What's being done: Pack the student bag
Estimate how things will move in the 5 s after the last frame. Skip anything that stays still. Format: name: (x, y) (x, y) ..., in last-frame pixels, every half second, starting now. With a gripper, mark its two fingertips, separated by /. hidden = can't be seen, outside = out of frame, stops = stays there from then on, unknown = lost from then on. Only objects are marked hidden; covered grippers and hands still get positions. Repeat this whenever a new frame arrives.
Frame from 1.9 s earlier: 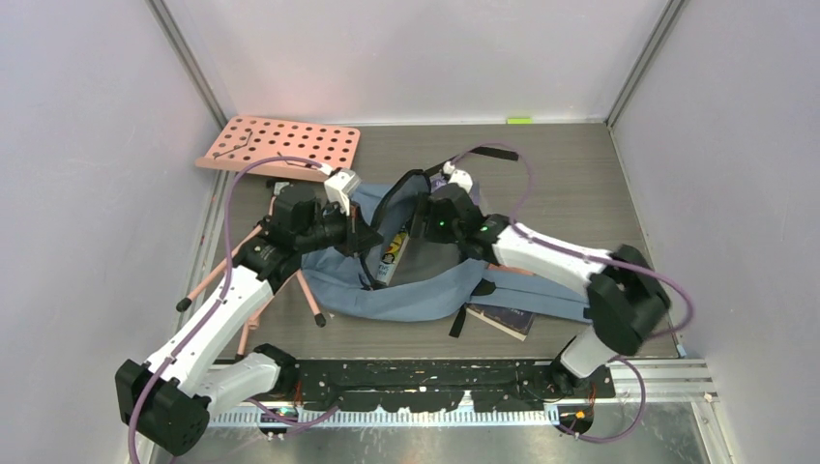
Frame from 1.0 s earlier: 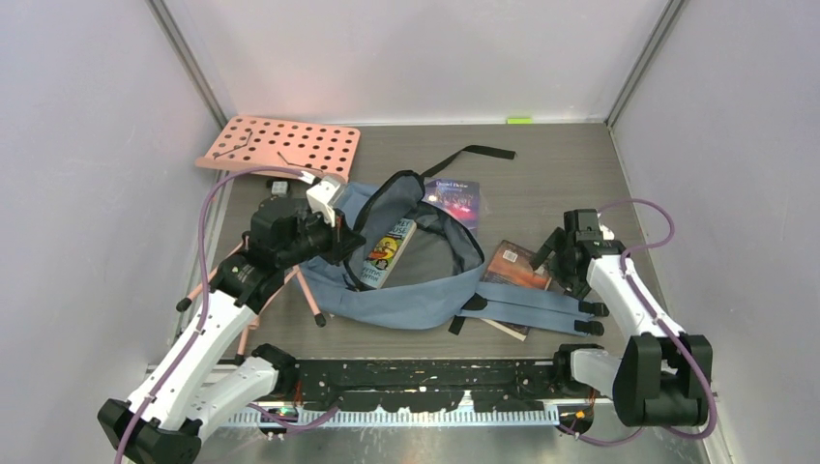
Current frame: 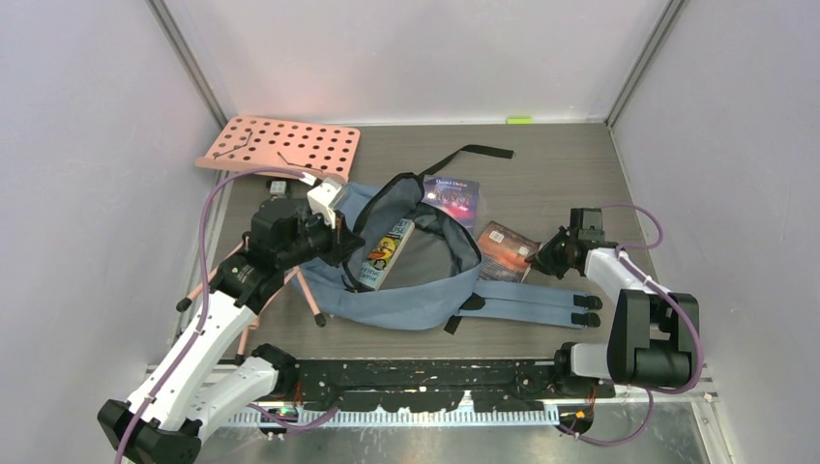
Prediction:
dark book with orange sunset cover: (498, 264) (503, 262) (507, 259) (507, 259) (507, 259) (507, 259) (506, 258) (505, 256) (505, 256) (515, 253) (522, 239)
robot's left gripper: (362, 238)/(363, 239) (362, 220)/(384, 234) (453, 220)/(473, 234) (495, 247)/(514, 261) (500, 261)/(525, 279) (511, 253)/(538, 272) (518, 258)/(528, 266) (524, 263)/(525, 264) (523, 263)/(524, 264) (520, 265)/(523, 268) (480, 227)/(511, 251)
robot's right gripper: (530, 263)/(530, 264) (540, 257)/(540, 258) (543, 251)/(543, 251) (541, 247)/(542, 247) (541, 246)/(541, 246) (541, 246)/(541, 246) (540, 247)/(540, 247) (537, 246)/(541, 250) (532, 239)/(544, 254) (528, 247)/(528, 248) (546, 211)/(547, 212)

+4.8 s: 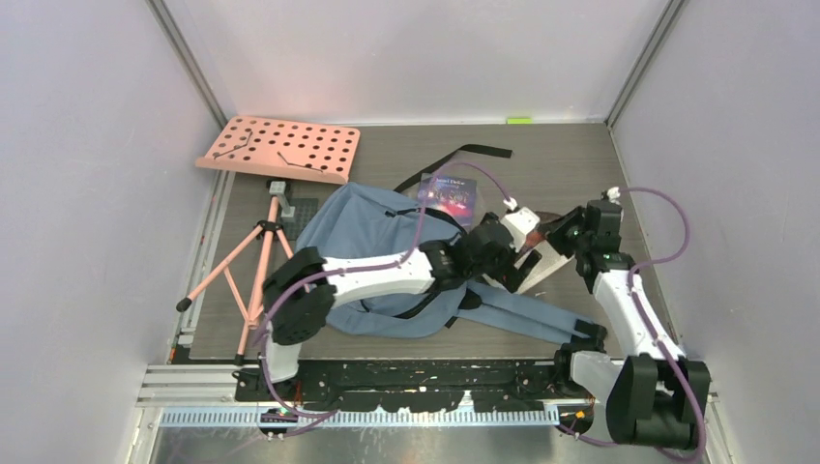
dark book with orange sunset cover: (524, 250) (516, 213) (487, 218) (469, 226) (448, 231) (431, 217) (420, 219) (415, 219) (415, 214) (408, 200) (404, 193)
robot's left gripper: (498, 245)/(527, 271) (440, 219)/(468, 235) (445, 238)/(465, 250) (459, 247)/(462, 249) (434, 255)/(437, 258) (427, 244)/(430, 248) (420, 246)/(423, 250) (413, 251)/(416, 256) (415, 246)/(417, 251) (409, 237)/(412, 243) (401, 224)/(404, 232)
robot's right gripper: (540, 228)/(540, 229) (534, 188)/(535, 188) (500, 189)/(501, 189) (485, 195)/(486, 195) (476, 200)/(495, 205) (449, 211)/(457, 212) (434, 214)/(442, 211) (426, 223)/(432, 222) (419, 224)/(421, 217) (426, 220)/(436, 209) (448, 221)/(454, 212)

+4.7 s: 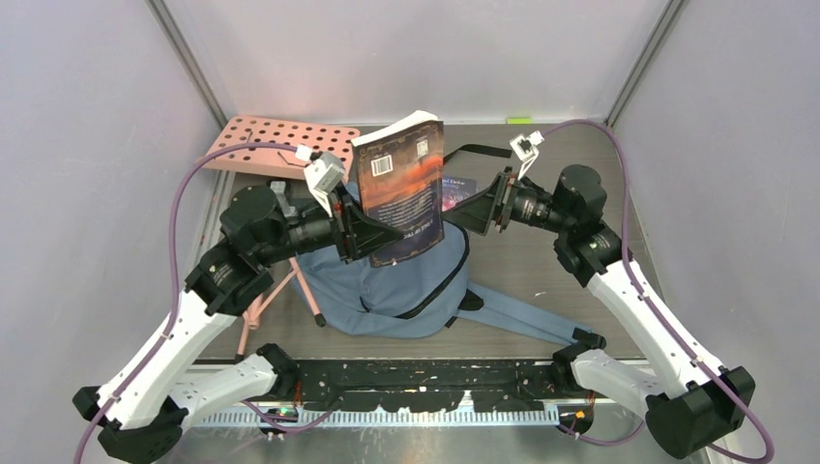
dark book with orange sunset cover: (401, 188) (406, 197) (412, 204) (418, 204) (425, 202) (427, 190) (430, 184) (440, 188) (507, 211) (535, 226) (537, 231)
robot's left gripper: (400, 224)/(404, 230) (405, 227)/(407, 235) (404, 242)/(402, 252) (413, 241)/(410, 251) (419, 235)/(417, 244) (418, 220)/(418, 228) (422, 217)/(423, 223) (419, 214)/(420, 223) (399, 245)/(419, 263) (416, 271)/(441, 291) (425, 273)/(446, 292)
robot's right gripper: (444, 214)/(456, 205) (455, 224)/(457, 207) (482, 222)/(459, 194) (481, 222)/(461, 194) (493, 246)/(461, 211) (479, 224)/(460, 198) (456, 200)/(455, 189) (451, 195)/(452, 191) (509, 210)/(517, 211) (532, 230)/(542, 232) (534, 233)/(543, 235)

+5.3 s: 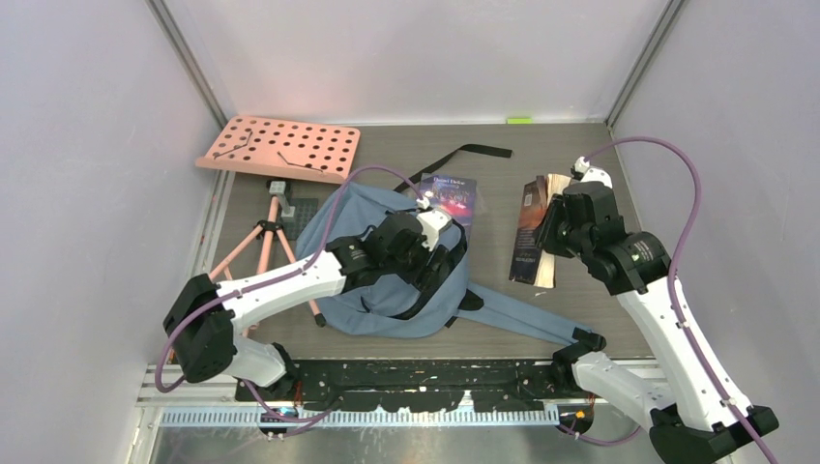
blue backpack: (387, 267) (389, 267) (393, 270) (395, 272) (395, 273) (395, 274) (394, 275) (392, 279) (385, 287) (381, 292) (381, 292)
dark book with orange sunset cover: (538, 232) (517, 236) (462, 248) (418, 255) (404, 254) (394, 255) (380, 254) (371, 259) (368, 269) hidden hidden
robot's left gripper: (421, 262)/(437, 276) (417, 255)/(418, 255) (410, 236)/(412, 237) (410, 237)/(411, 238) (407, 238)/(408, 240) (403, 242)/(404, 243) (402, 245)/(403, 246) (384, 251)/(385, 252) (376, 281)/(392, 293) (407, 201)/(437, 212) (411, 202)/(436, 200)
robot's right gripper: (536, 233)/(545, 236) (514, 237)/(522, 241) (463, 249)/(468, 255) (419, 255)/(424, 260) (402, 248)/(408, 253) (408, 255)/(425, 263) (391, 255)/(399, 258) (399, 254)/(421, 258) (464, 224)/(496, 232) (468, 223)/(494, 236) (459, 216)/(480, 230)

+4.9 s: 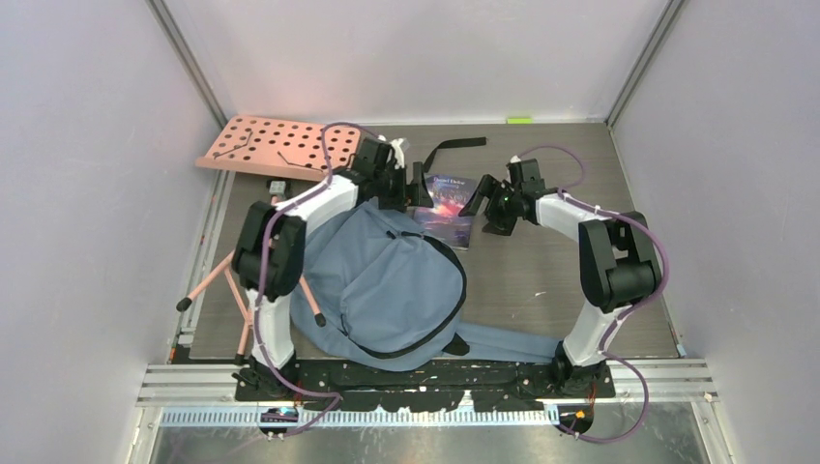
purple book: (446, 209) (445, 211) (448, 209) (450, 206) (453, 203) (462, 211) (490, 224) (494, 226) (497, 225) (509, 215) (514, 222)
robot's left gripper: (407, 207)/(433, 204) (409, 204)/(434, 202) (421, 202)/(441, 199) (431, 189)/(446, 183) (438, 193)/(451, 188) (448, 204)/(457, 200) (461, 194)/(462, 194) (449, 218)/(458, 217) (441, 209)/(456, 210) (440, 275)/(460, 301) (432, 296)/(456, 325)
robot's right gripper: (460, 215)/(482, 229) (456, 213)/(476, 227) (453, 210)/(469, 225) (455, 210)/(469, 225) (454, 212)/(468, 227) (464, 217)/(483, 233) (476, 215)/(497, 229) (490, 230)/(494, 233) (497, 221)/(502, 225) (512, 216)/(518, 219) (515, 222)/(521, 225)

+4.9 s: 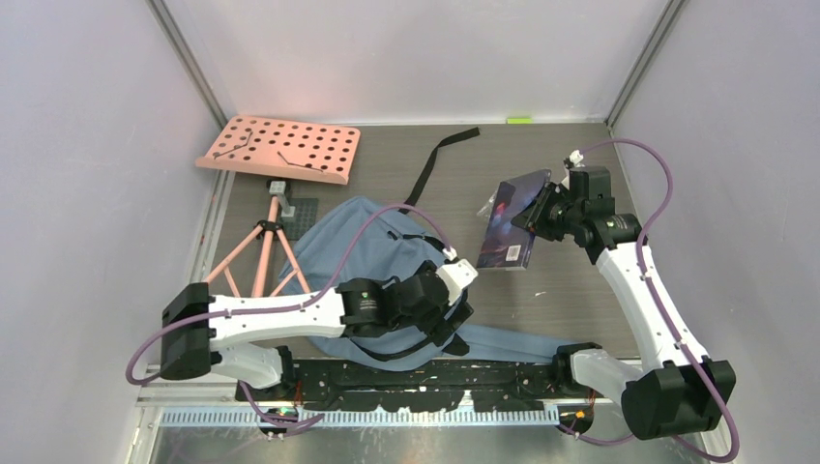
blue backpack: (381, 292) (381, 292) (379, 290) (379, 290) (379, 288) (388, 288) (385, 287) (384, 281) stops
purple book: (514, 222) (514, 222) (513, 222) (512, 222) (511, 227) (495, 235) (445, 265) (418, 253) (400, 247) hidden (375, 258)
robot's left gripper: (433, 296)/(456, 324) (425, 292)/(450, 319) (415, 282)/(440, 306) (415, 288)/(435, 304) (424, 294)/(426, 295) (401, 234)/(402, 235) (411, 236)/(412, 236) (404, 231)/(405, 232) (401, 226)/(402, 227) (406, 231)/(407, 232) (407, 232)/(408, 233)
robot's right gripper: (515, 222)/(521, 225) (515, 223)/(522, 226) (515, 223)/(522, 226) (515, 223)/(522, 226) (514, 227)/(520, 230) (501, 231)/(506, 235) (449, 269)/(454, 273) (422, 248)/(426, 251) (403, 242)/(407, 245) (366, 243)/(373, 247) (383, 243)/(402, 249)

